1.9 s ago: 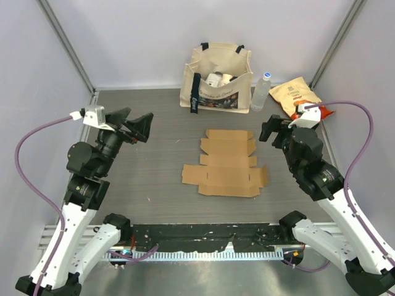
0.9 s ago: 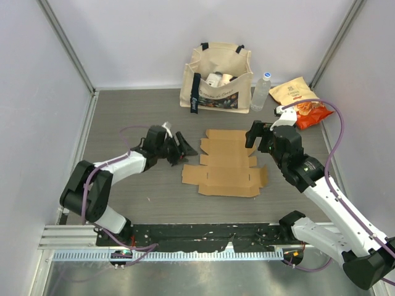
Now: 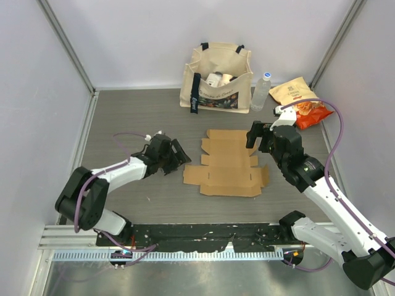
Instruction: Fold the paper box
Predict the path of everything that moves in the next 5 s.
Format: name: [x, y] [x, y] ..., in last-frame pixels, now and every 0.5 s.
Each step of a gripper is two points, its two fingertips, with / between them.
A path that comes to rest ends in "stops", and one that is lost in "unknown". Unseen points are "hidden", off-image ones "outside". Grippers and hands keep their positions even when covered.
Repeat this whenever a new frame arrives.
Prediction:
brown cardboard box: [228, 165] [231, 164] [232, 164] [231, 164] [212, 163] [199, 161] [196, 159] [197, 159] [196, 157] [195, 149] [199, 157]
robot's left gripper: [177, 168]/[190, 160] [187, 170]/[190, 168] [187, 164]/[187, 164] [182, 149]/[191, 144] [176, 165]/[186, 162] [173, 195]/[181, 183] [181, 190]/[185, 180] [185, 184]/[187, 180] [183, 178]/[183, 178] [177, 165]/[177, 164] [179, 167]/[179, 167]
robot's right gripper: [248, 134]/[272, 135] [248, 134]/[271, 135] [249, 140]/[270, 145] [263, 162]/[276, 171] [243, 182]/[244, 183] [227, 184]/[228, 185] [226, 181]/[227, 182] [226, 183]/[226, 184] [230, 176]/[236, 179] [225, 153]/[239, 149] [206, 138]/[214, 129]

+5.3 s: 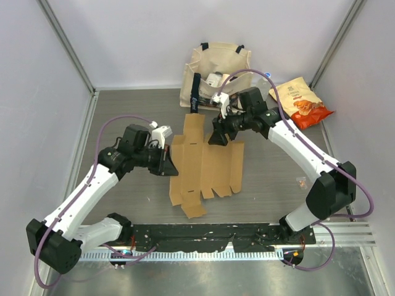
brown cardboard box: [203, 166] [204, 167] [205, 163] [216, 154] [228, 153] [227, 160] [225, 167] [218, 170] [216, 178] [213, 183] [209, 182]
robot's left gripper: [178, 173]/[178, 173] [179, 173]/[179, 174] [178, 171]/[179, 171] [147, 146]/[168, 146] [165, 166]/[181, 159] [178, 164]/[189, 157] [190, 151]/[192, 150] [183, 145]/[184, 145] stops
robot's right gripper: [209, 142]/[214, 134] [212, 144]/[216, 136] [212, 142]/[212, 141] [229, 132]/[229, 132] [244, 148]/[244, 148] [248, 158]/[248, 158] [249, 162]/[250, 164] [248, 136]/[260, 142] [221, 136]/[230, 134] [218, 149]/[224, 147] [218, 154]/[220, 154]

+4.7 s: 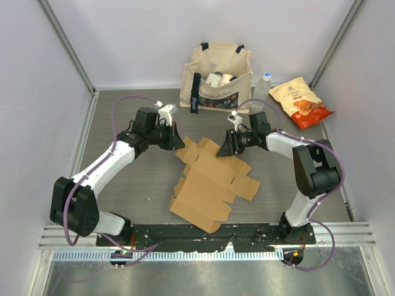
brown cardboard box: [210, 183] [208, 181] [209, 176] [211, 177] [212, 177] [211, 175] [211, 170] [209, 169] [208, 168] stops
robot's left gripper: [185, 145]/[185, 145] [184, 144]/[184, 145] [174, 140]/[182, 141] [193, 135]/[202, 138] [201, 133]/[207, 139] [206, 142]/[206, 142] [196, 139]/[196, 139] [192, 140]/[192, 140] stops
robot's right gripper: [217, 155]/[220, 154] [218, 152]/[218, 152] [222, 153]/[222, 153] [222, 152]/[223, 152] [221, 152]/[221, 152] [222, 151]/[224, 150] [224, 133]/[237, 134] [213, 138]/[220, 147] [210, 134]/[212, 145] [213, 133]/[214, 142] [214, 138]/[214, 140]

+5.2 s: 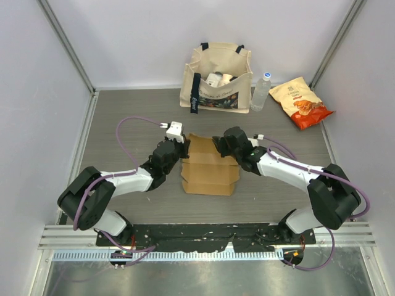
brown cardboard box: [210, 165] [214, 169] [215, 168] [217, 169] [218, 170] stops
robot's left gripper: [189, 139]/[190, 140] [181, 144]/[188, 145] [173, 157]/[179, 157] [189, 172]/[190, 172] [185, 174]/[186, 173] [191, 172]/[194, 171] [192, 173]/[193, 173] [190, 171]/[190, 170] [180, 167]/[191, 166] [171, 160]/[185, 159] [185, 157]/[186, 157]
robot's right gripper: [214, 138]/[214, 139] [217, 146]/[217, 146] [217, 146]/[217, 147] [219, 147]/[219, 147] [221, 150]/[221, 150] stops

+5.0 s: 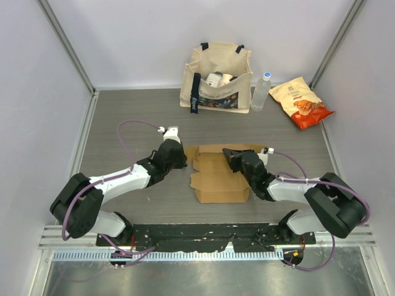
brown cardboard box: [221, 171] [219, 163] [218, 163] stops
robot's left gripper: [185, 157]/[186, 157] [185, 150]/[185, 150] [197, 156]/[197, 156] [190, 159]/[191, 159] [192, 161]/[197, 161] [181, 154]/[187, 154] [174, 157]/[187, 157] [185, 150]/[196, 153] [187, 149]/[196, 151] [188, 147]/[198, 151] [191, 146]/[198, 148]
robot's right gripper: [223, 150]/[223, 151] [220, 142]/[220, 143] stops

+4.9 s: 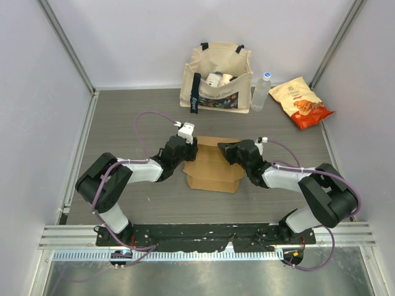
brown cardboard box: [216, 164] [213, 165] [212, 165] [212, 165] [212, 163] [212, 163] [212, 163] [210, 162] stops
robot's left gripper: [191, 146]/[198, 148] [193, 146]/[193, 146] [186, 151]/[196, 152] [184, 152]/[193, 153] [193, 145]/[193, 145] [178, 157]/[194, 158] [173, 143]/[186, 138] [179, 145]/[190, 141] [178, 157]/[186, 158] [179, 150]/[190, 151] [183, 146]/[190, 146]
robot's right gripper: [219, 145]/[219, 145] [216, 146]/[216, 146] [216, 148]/[216, 148] [215, 148]/[215, 148] [214, 147]/[214, 147] [214, 148]/[214, 148] [214, 148]/[214, 148] [210, 147]/[210, 147] stops

